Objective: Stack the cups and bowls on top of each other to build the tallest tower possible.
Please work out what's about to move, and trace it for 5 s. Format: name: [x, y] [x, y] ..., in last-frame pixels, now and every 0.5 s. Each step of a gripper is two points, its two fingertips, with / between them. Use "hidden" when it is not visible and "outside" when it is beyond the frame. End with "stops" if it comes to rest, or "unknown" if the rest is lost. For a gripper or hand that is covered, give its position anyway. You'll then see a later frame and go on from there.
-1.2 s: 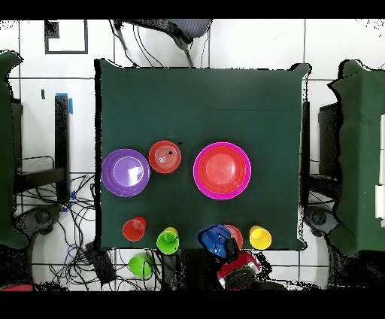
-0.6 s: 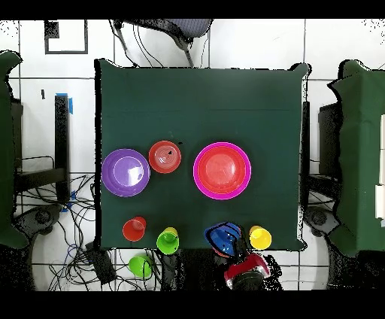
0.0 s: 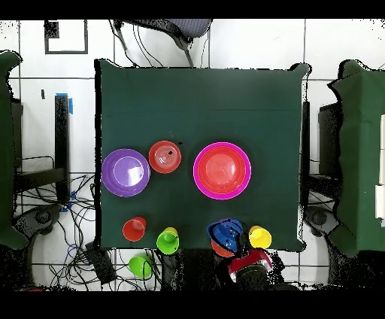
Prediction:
small blue bowl: [226, 235] [230, 225] [236, 212] [240, 201] [239, 189] [240, 183] [242, 179] [243, 176] [244, 172] [236, 175] [226, 178]
gripper: [240, 237]/[240, 237] [243, 227]/[243, 227] [249, 215]/[249, 215] [253, 202]/[253, 202] [252, 189]/[252, 189] [253, 182]/[253, 182] [256, 178]/[256, 178] [256, 176]/[256, 176] [259, 172]/[259, 172] [250, 174]/[250, 174] [239, 176]/[239, 176]

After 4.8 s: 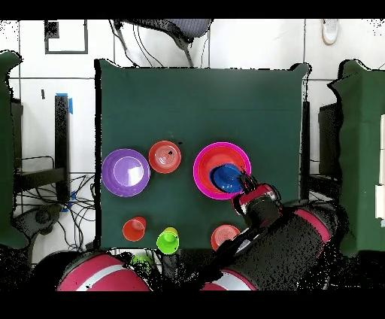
small blue bowl: [227, 178] [224, 178] [223, 176] [222, 175] [223, 175] [220, 167] [222, 170] [224, 172] stops
gripper: [241, 177]/[241, 177] [238, 176]/[238, 176] [237, 174]/[237, 174] [236, 174]/[236, 174] [235, 174]/[237, 173] [230, 176]/[242, 170] [230, 176]/[242, 170] [229, 176]/[241, 170] [217, 197]/[228, 189] [204, 230]/[215, 220] [205, 249]/[217, 240]

